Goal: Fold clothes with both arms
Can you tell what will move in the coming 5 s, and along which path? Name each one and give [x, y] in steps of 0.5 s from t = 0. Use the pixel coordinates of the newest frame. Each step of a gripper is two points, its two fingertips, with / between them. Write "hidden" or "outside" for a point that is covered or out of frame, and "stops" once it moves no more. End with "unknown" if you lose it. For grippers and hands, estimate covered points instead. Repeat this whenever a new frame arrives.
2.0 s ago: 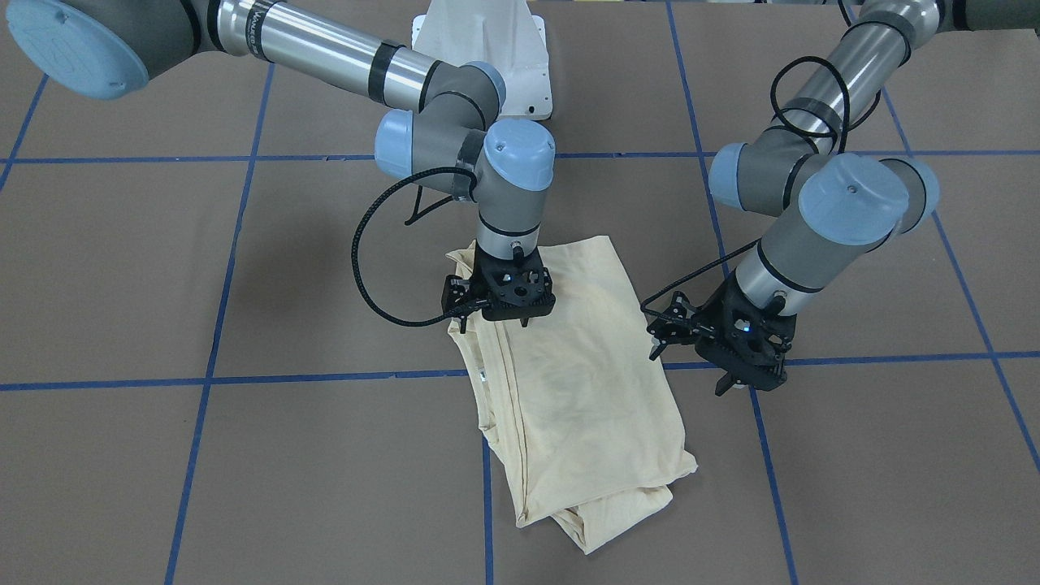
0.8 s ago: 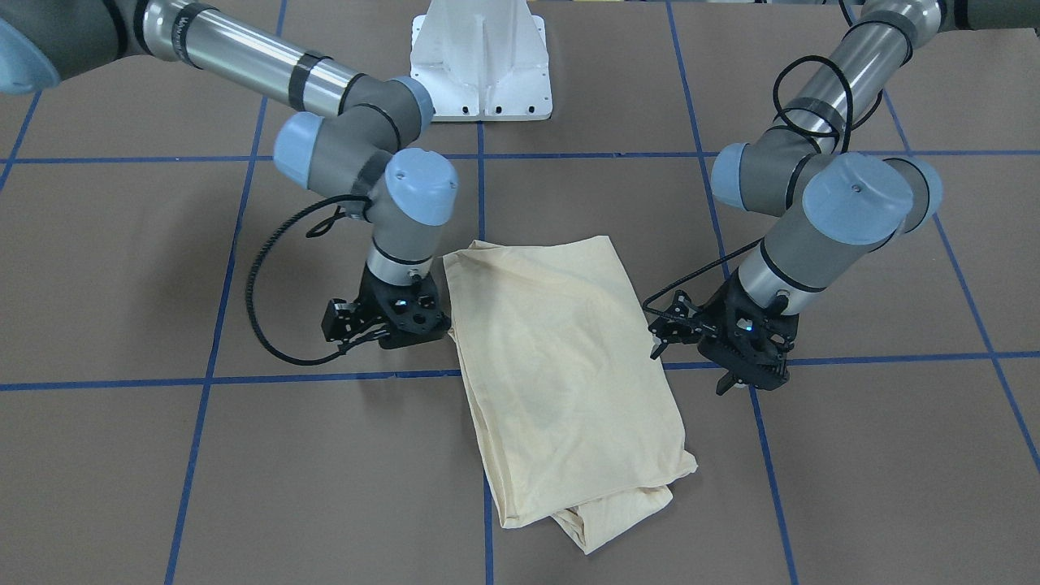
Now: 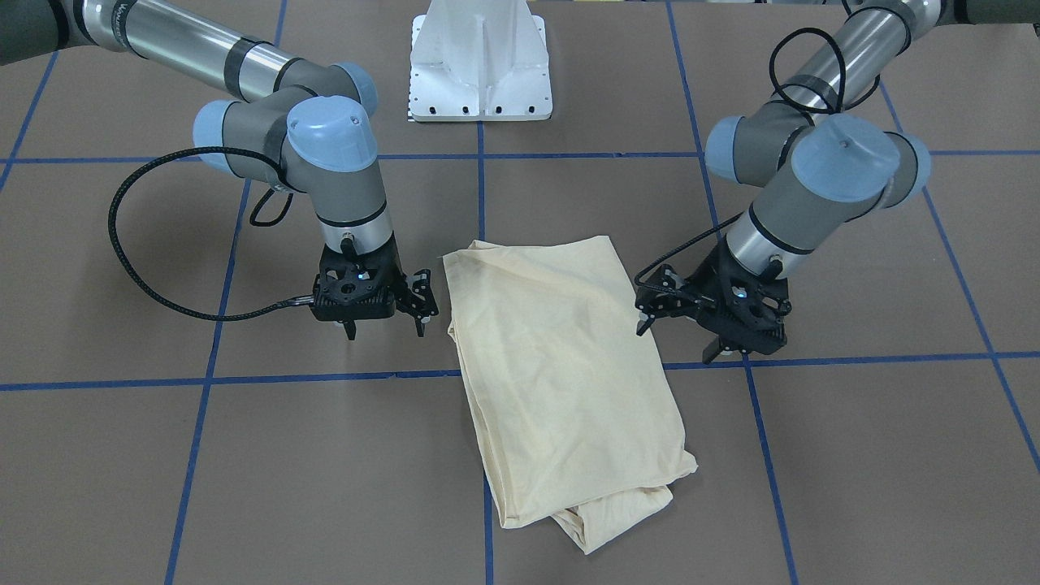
robot's left gripper: [702, 360]/[642, 333] [644, 282]/[591, 269] [632, 260]/[584, 258] [617, 257]/[588, 257] [620, 254]/[591, 254] [611, 248]/[584, 248] [597, 247]/[595, 247] stops
robot's right gripper: [418, 333]/[355, 336] [431, 332]/[372, 332] [433, 329]/[374, 330] [433, 328]/[374, 328] [431, 327]/[372, 327] [430, 326]/[372, 326] [433, 325]/[375, 325] [453, 327]/[400, 322] [471, 328]/[431, 324] [473, 323]/[440, 320] [469, 323]/[446, 321]

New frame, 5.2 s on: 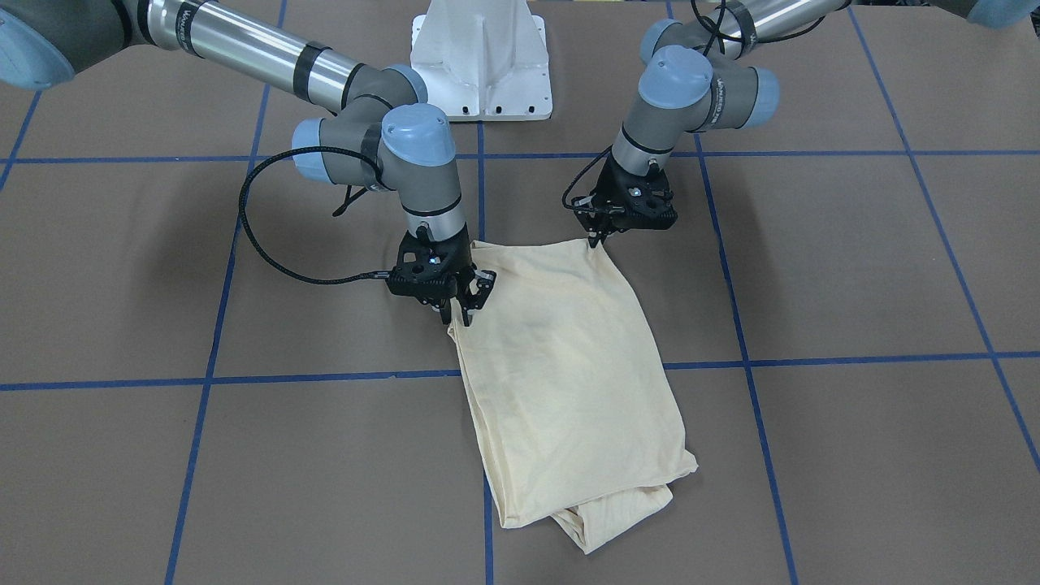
cream cloth garment: [565, 387] [565, 387] [565, 387] [565, 387] [565, 387] [557, 378] [533, 354] [512, 331] [504, 310] [496, 290] [489, 277]
robot's left gripper: [595, 246]/[594, 246] [595, 245]/[593, 244] [594, 244]/[592, 244] [594, 243]/[592, 243] [594, 243]/[592, 243] [593, 242]/[591, 242] [584, 231]/[582, 231] [556, 190]/[554, 189] [543, 134]/[541, 133] [544, 130]/[543, 129] [552, 165]/[550, 164]
robot's right gripper: [467, 323]/[448, 322] [467, 323]/[447, 322] [465, 325]/[446, 324] [462, 329]/[447, 327] [463, 328]/[448, 327] [463, 328]/[460, 327] [455, 314]/[452, 314] [416, 231]/[413, 231] [408, 195]/[405, 195] [410, 195]/[407, 195] [410, 215]/[407, 215]

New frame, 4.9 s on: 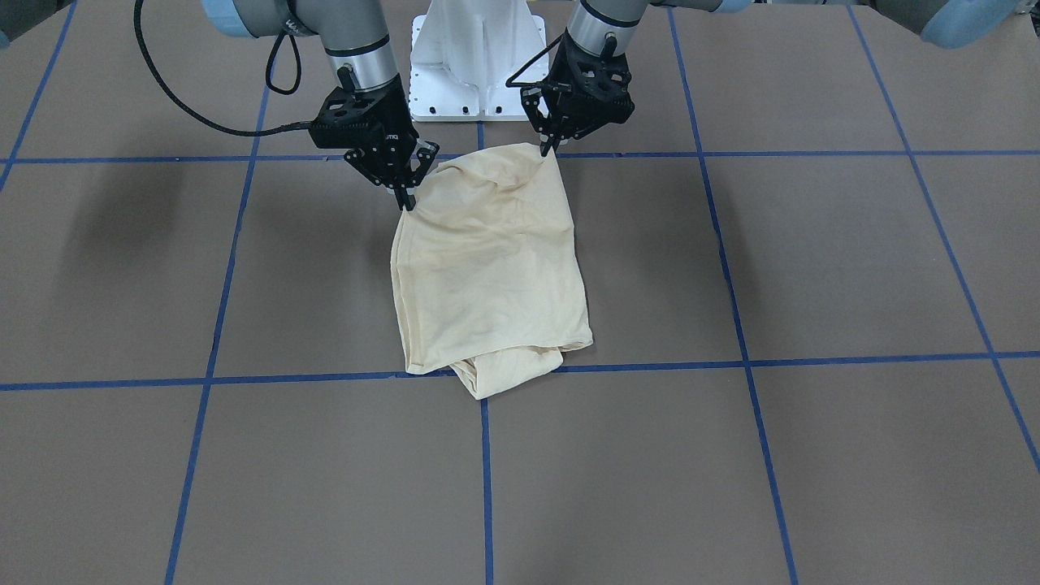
cream cloth garment: [489, 273] [491, 295] [492, 320] [492, 326] stops
robot's left gripper: [548, 156]/[545, 156] [561, 226]/[559, 226] [583, 299]/[581, 298] [617, 325]/[585, 320] [709, 341]/[648, 315] [722, 345]/[661, 316] [724, 345]/[662, 316] [722, 340]/[662, 311] stops
robot's right gripper: [410, 210]/[407, 210] [413, 263]/[409, 263] [410, 321]/[406, 321] [423, 339]/[395, 335] [484, 299]/[424, 291] [498, 270]/[446, 275] [488, 275]/[445, 287] [475, 295]/[455, 301] [449, 329]/[446, 329] [480, 382]/[451, 389] [521, 362]/[459, 378]

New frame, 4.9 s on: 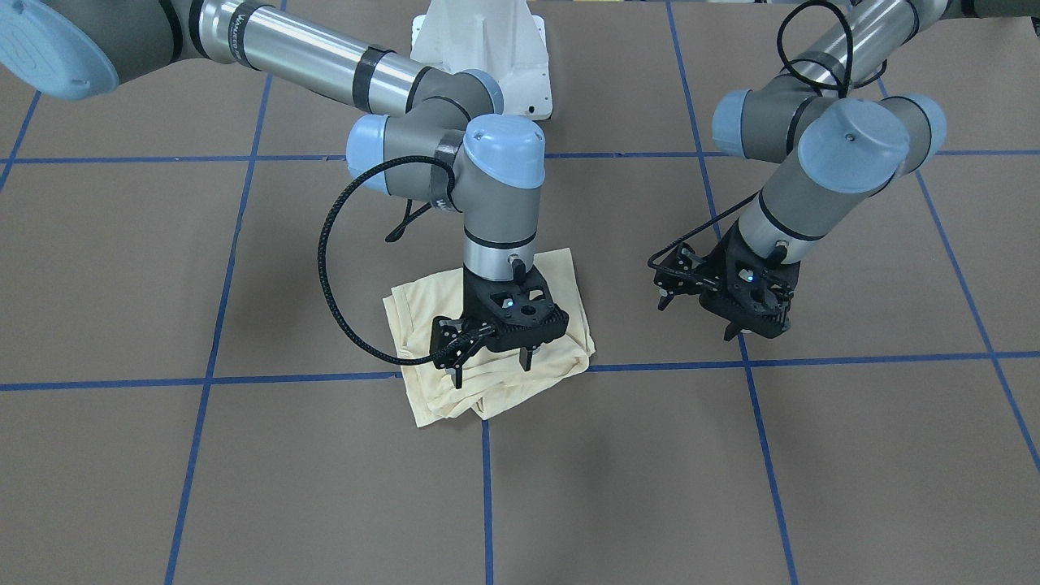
robot's left gripper: [724, 335]/[664, 307] [727, 334]/[667, 306] [777, 317]/[715, 288] [921, 314]/[852, 283] outside/[975, 251] outside outside outside outside outside outside
robot's right gripper: [520, 369]/[460, 384] [493, 342]/[426, 355] [317, 334]/[238, 342] [74, 323]/outside outside outside stops

